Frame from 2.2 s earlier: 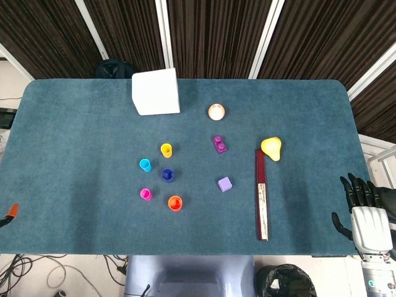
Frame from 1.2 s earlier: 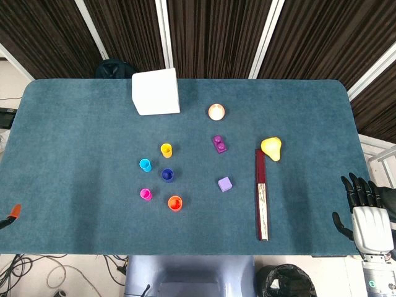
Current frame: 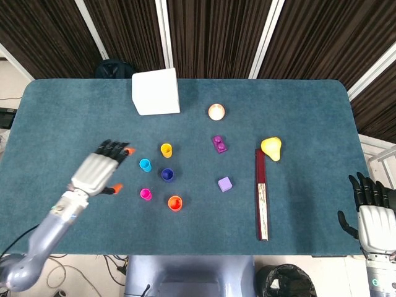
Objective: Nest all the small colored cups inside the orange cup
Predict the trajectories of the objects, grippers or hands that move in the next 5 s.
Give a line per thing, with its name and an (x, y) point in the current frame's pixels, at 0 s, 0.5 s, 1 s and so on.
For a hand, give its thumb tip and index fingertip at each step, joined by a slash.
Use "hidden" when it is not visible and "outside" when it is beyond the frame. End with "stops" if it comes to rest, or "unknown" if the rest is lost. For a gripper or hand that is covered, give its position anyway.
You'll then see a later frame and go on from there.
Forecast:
dark blue cup: (168, 175) (168, 175) (168, 175) (168, 175) (168, 175) (169, 175) (171, 174) (172, 181) (168, 193) (172, 201) (174, 203)
left hand: (121, 185)/(134, 150) (152, 185)/(167, 155) (159, 184)/(173, 157) (160, 183)/(173, 159) (162, 182)/(174, 162) (164, 182)/(174, 166) (167, 180)/(177, 165) (166, 186)/(177, 171) (162, 197)/(172, 184) (166, 205)/(177, 193) (167, 208)/(182, 191)
right hand: (340, 212)/(350, 176) (342, 212)/(352, 177) (342, 213)/(353, 177) (343, 213)/(353, 177) (343, 213)/(354, 177) (344, 212)/(355, 177) (346, 212)/(358, 176) (346, 212)/(358, 176) (346, 212)/(359, 176) stops

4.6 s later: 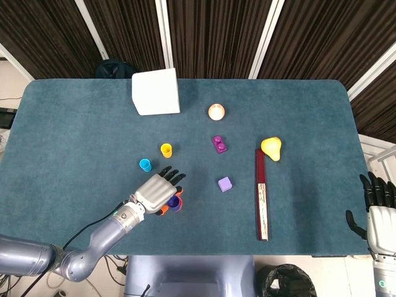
yellow cup: (166, 150) (166, 150) (166, 150) (166, 150) (166, 150) (166, 150) (166, 150) (165, 150) (170, 151) (179, 158) (182, 183)
left hand: (167, 207)/(178, 195) (166, 208)/(183, 189) (165, 205)/(186, 178) (161, 184)/(183, 151) (158, 163)/(174, 132) (161, 161)/(172, 135) (166, 159)/(175, 140) (165, 157)/(172, 142) (168, 156)/(175, 144) (177, 163)/(185, 150) (179, 188)/(189, 176)
right hand: (348, 211)/(361, 176) (348, 211)/(362, 176) (349, 211)/(363, 175) (354, 209)/(368, 174) (363, 207)/(379, 173) (366, 206)/(382, 173) (368, 206)/(384, 173) (369, 206)/(385, 173) (370, 206)/(387, 172) (372, 205)/(391, 172) (375, 204)/(395, 171)

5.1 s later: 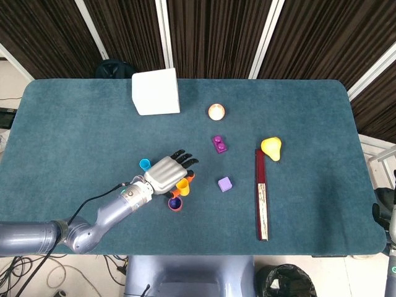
yellow cup: (183, 187) (181, 198) (174, 198) (176, 200) stops
left hand: (179, 192)/(190, 179) (176, 202)/(189, 191) (169, 202)/(181, 192) (172, 204)/(184, 193) (170, 205)/(191, 185) (154, 182)/(170, 161) (143, 169)/(156, 147) (142, 172)/(152, 153) (141, 172)/(150, 156) (143, 170)/(150, 158) (147, 169)/(154, 157)

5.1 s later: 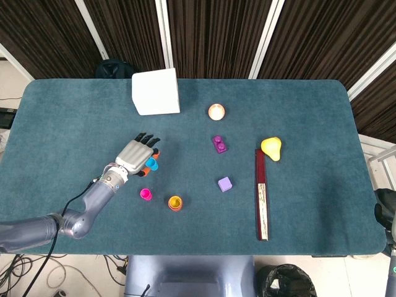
light blue cup: (152, 163) (173, 182) (178, 195) (176, 198) (175, 202) stops
left hand: (148, 169)/(155, 157) (168, 187)/(179, 176) (174, 200)/(185, 189) (171, 202)/(183, 192) (171, 203)/(186, 190) (168, 201)/(186, 184) (145, 199)/(161, 181) (135, 200)/(148, 184) (140, 200)/(153, 186) stops

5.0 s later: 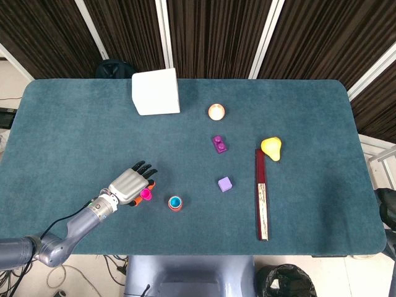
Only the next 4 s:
pink cup: (146, 194) (146, 194) (149, 192) (166, 192) (171, 196) (172, 199) (175, 202) stops
left hand: (141, 198)/(150, 188) (142, 197)/(151, 188) (145, 197)/(154, 187) (161, 196)/(171, 186) (166, 201)/(176, 191) (167, 203)/(178, 193) (166, 204)/(179, 192) (161, 199)/(183, 176) (107, 184)/(121, 151)
right hand: (382, 205)/(395, 173) (382, 205)/(395, 173) (382, 205)/(395, 173) (384, 205)/(395, 173) (386, 205)/(395, 173) (387, 205)/(395, 173) (387, 205)/(395, 173) (384, 205)/(395, 172) (364, 206)/(382, 171)

